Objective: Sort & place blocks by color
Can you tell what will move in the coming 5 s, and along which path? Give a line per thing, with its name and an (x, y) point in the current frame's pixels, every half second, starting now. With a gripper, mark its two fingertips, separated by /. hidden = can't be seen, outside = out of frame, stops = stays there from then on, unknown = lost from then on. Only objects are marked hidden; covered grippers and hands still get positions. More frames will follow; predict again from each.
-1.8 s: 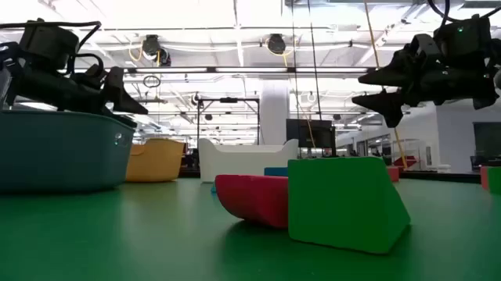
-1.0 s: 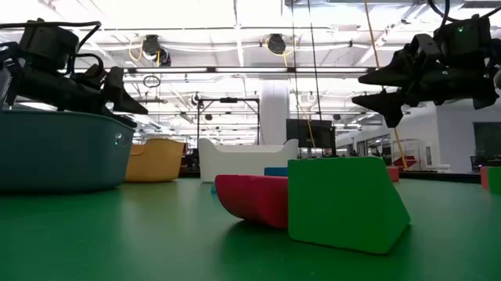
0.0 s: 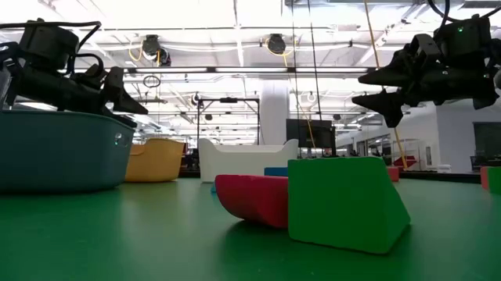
robot's right gripper: (358, 81)/(352, 100) (357, 78)/(352, 96) (351, 82)/(351, 101) (357, 25)/(350, 48) (337, 47)/(342, 63) (343, 59)/(353, 73) (339, 39)/(348, 49) (366, 89)/(369, 92) (370, 123)/(361, 124) (397, 160)/(385, 159) (413, 173)/(400, 165)

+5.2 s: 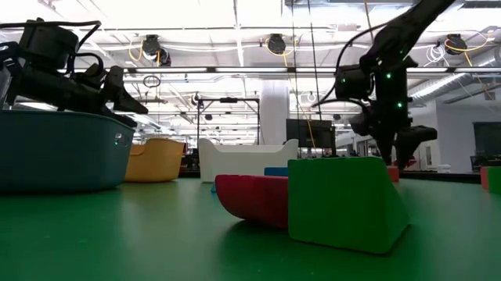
red rectangular block: (390, 174) (391, 174) (398, 172) (377, 140) (310, 65) (273, 84) (270, 112) hidden hidden hidden hidden
robot's left gripper: (139, 122)/(149, 111) (139, 122)/(149, 111) (139, 122)/(149, 111) (139, 122)/(149, 111) (139, 122)/(149, 111) (139, 122)/(149, 111) (139, 122)/(149, 111) (139, 122)/(149, 111) (140, 124)/(150, 108) (142, 126)/(151, 106) (148, 113)/(153, 91)
robot's right gripper: (400, 167)/(386, 159) (385, 179)/(376, 170) (385, 181)/(383, 176) (403, 161)/(402, 161) (300, 55)/(300, 58) (265, 77)/(266, 80) (258, 110)/(261, 116) (258, 108)/(265, 119) (253, 87)/(262, 104) (264, 62)/(271, 79) (286, 55)/(295, 71)

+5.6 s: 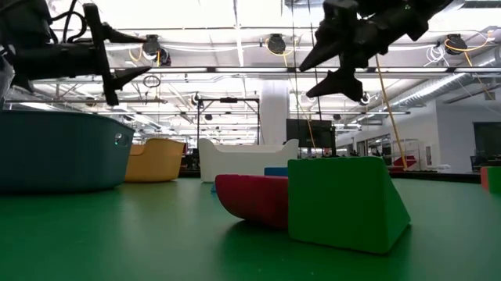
blue half-round block: (279, 175) (279, 175) (279, 175) (279, 175) (279, 175) (280, 175) (273, 163) (258, 122) (251, 34) (241, 11) (230, 11)
robot's left gripper: (153, 64)/(149, 40) (159, 66)/(153, 38) (152, 41)/(139, 6) (147, 9)/outside (148, 12)/outside (147, 13)/outside (150, 16)/outside (155, 29)/outside outside (189, 25)/(178, 17) (207, 22)/(195, 13)
robot's right gripper: (300, 71)/(307, 94) (293, 98)/(300, 116) (273, 117)/(288, 130) (268, 154)/(283, 162) (274, 162)/(288, 165) (275, 179)/(290, 181) (275, 188)/(286, 189) (245, 111)/(249, 116) (243, 18)/(243, 28) (233, 4)/(234, 14) outside/(219, 6)

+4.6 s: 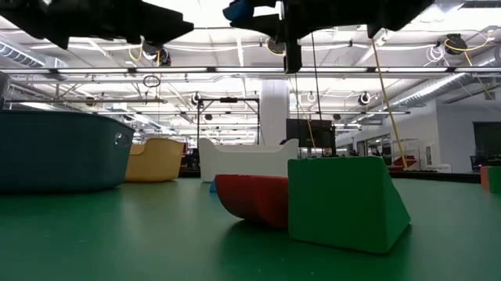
blue half-round block: (239, 10) (228, 11) (218, 11) (211, 12) (211, 14) (211, 14) (211, 15) (207, 29) (183, 74) (149, 116) (131, 134)
robot's left gripper: (194, 25)/(183, 17) (209, 19)/(197, 11) (209, 22)/(192, 12) (207, 22)/(188, 12) (211, 13)/(195, 5) (220, 16)/(205, 6) (217, 15)/(210, 9) (217, 21)/(211, 16) (193, 67)/(191, 64) (145, 128)/(148, 127) (127, 144)/(137, 142)
robot's right gripper: (231, 6)/(232, 16) outside/(211, 10) (203, 6)/(205, 17) (204, 10)/(205, 21) (203, 8)/(204, 18) (204, 12)/(205, 22) (204, 9)/(205, 22) outside/(212, 30) (222, 21)/(223, 53) (229, 70)/(237, 98) (231, 94)/(242, 111)

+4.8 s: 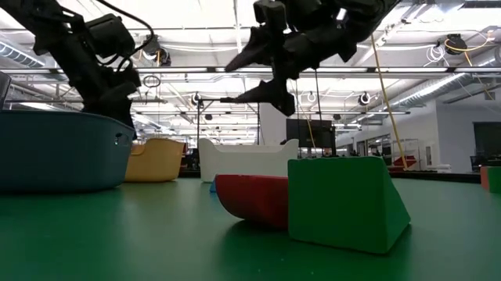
small red block: hidden hidden hidden hidden hidden hidden hidden (249, 169) (250, 96) (259, 112) (261, 133)
robot's left gripper: (129, 140)/(136, 139) (139, 134)/(146, 130) (171, 47)/(169, 37) (160, 20)/(155, 7) (154, 12)/outside (152, 12)/outside (152, 12)/outside (152, 12)/outside (158, 14)/(152, 0) (161, 5)/outside (162, 6)/outside
robot's right gripper: (226, 73)/(235, 101) (240, 63)/(249, 71) (248, 59)/(260, 76) (252, 110)/(271, 127) (262, 163)/(279, 166) (251, 189)/(271, 189) (248, 189)/(265, 190) (247, 185)/(257, 187) (241, 75)/(249, 81) (250, 116)/(259, 120) (253, 135)/(261, 138)

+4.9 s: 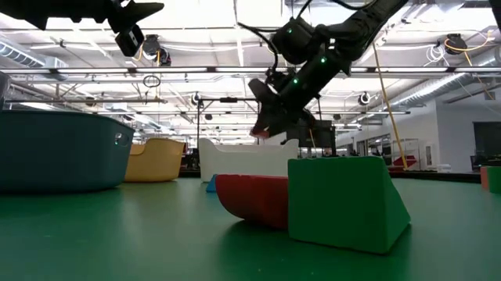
flat red block: hidden hidden hidden hidden hidden hidden hidden hidden hidden (248, 145) (250, 80)
white bin: (248, 162) (244, 162) (240, 162) stops
robot's left gripper: (162, 5)/outside (162, 7)/outside (162, 8)/outside (162, 51)/(158, 40) (179, 62)/(173, 52) (191, 34)/(185, 21) (178, 31)/(172, 17) (172, 39)/(165, 26) (173, 39)/(165, 26) (182, 47)/(178, 36) (216, 35)/(217, 23)
robot's right gripper: (254, 132)/(262, 135) (264, 152)/(275, 157) (243, 121)/(253, 129) (245, 25)/(252, 42) (265, 34)/(275, 53) (274, 90)/(287, 106) (262, 159)/(278, 161) (256, 190)/(274, 184) (259, 193)/(267, 192) (252, 139)/(257, 140) (260, 74)/(263, 74)

